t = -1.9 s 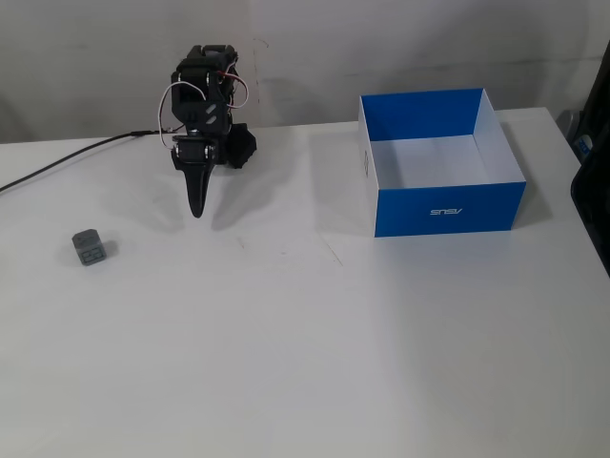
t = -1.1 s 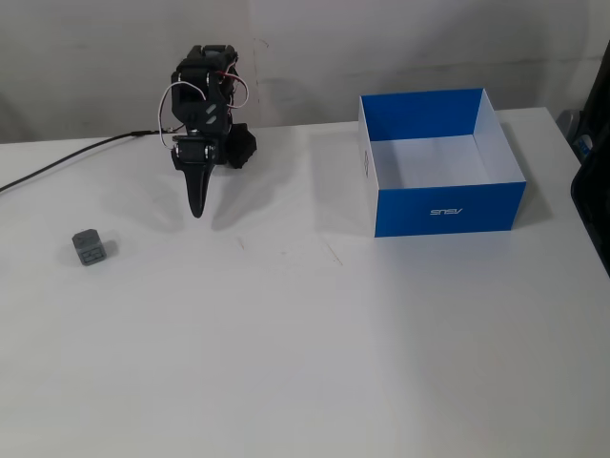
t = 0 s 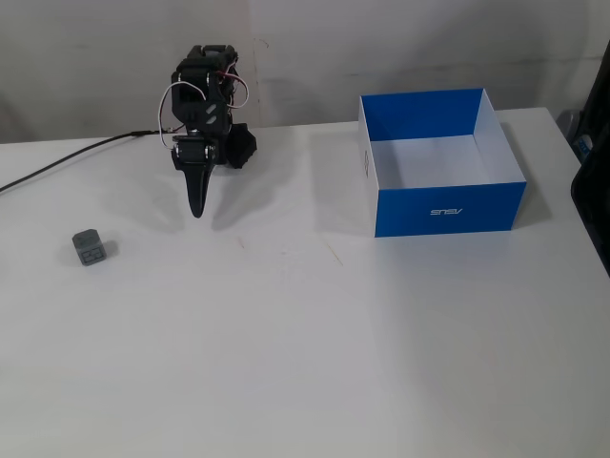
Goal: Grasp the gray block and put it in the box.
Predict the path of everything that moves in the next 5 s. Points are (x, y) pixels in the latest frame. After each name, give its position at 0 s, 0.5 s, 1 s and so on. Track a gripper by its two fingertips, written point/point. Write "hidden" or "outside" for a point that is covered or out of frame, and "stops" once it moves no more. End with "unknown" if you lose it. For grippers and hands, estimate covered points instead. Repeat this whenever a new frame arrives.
black gripper: (197, 217)/(198, 214) (199, 217)/(200, 214) (204, 212)/(205, 209) (178, 199)/(180, 196) (153, 186)/(156, 184) (119, 188)/(122, 185) (100, 200)/(103, 198) (71, 214)/(73, 211) (92, 220)/(94, 218) (86, 239)/(86, 219) (95, 248)/(93, 223)

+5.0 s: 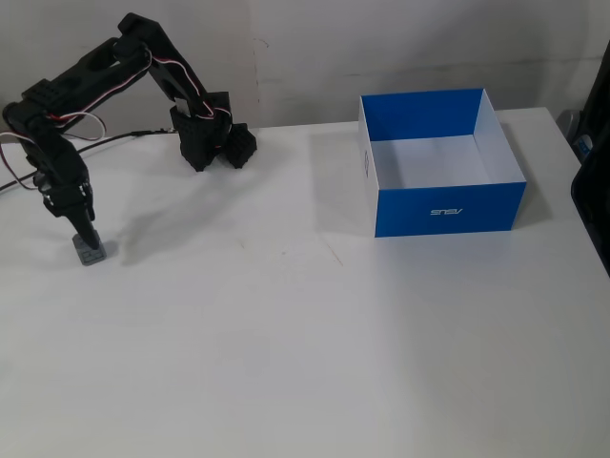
gray block: (89, 247) (89, 247) (89, 247) (89, 248) (88, 248) (90, 252) (102, 255) (137, 247) (209, 232) (292, 193) (358, 140)
black gripper: (95, 248)/(93, 223) (94, 257)/(92, 231) (92, 259)/(91, 233) (89, 260)/(90, 236) (91, 259)/(90, 238) (93, 262)/(93, 243) (104, 265)/(105, 245) (139, 256)/(137, 237) (213, 238)/(208, 222) (300, 196)/(284, 185) (369, 138)/(345, 134)

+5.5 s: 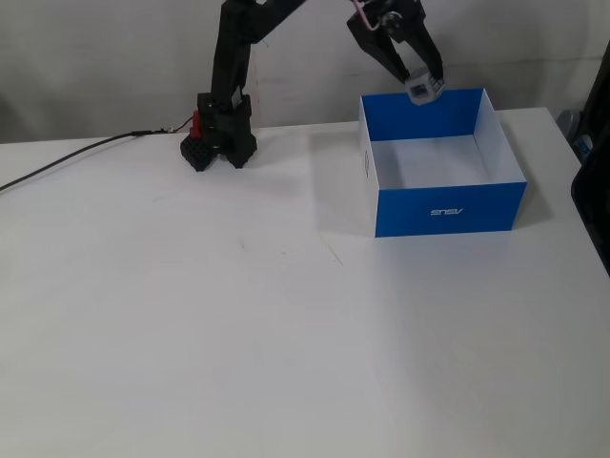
gray block: (424, 86) (403, 123) (419, 146) (424, 150) stops
black gripper: (438, 81)/(407, 82) (419, 104)/(388, 106) (396, 114)/(383, 115) (347, 129)/(341, 129) (234, 163)/(232, 161) (192, 194)/(193, 191) (181, 212)/(182, 210) (184, 214)/(185, 211) stops

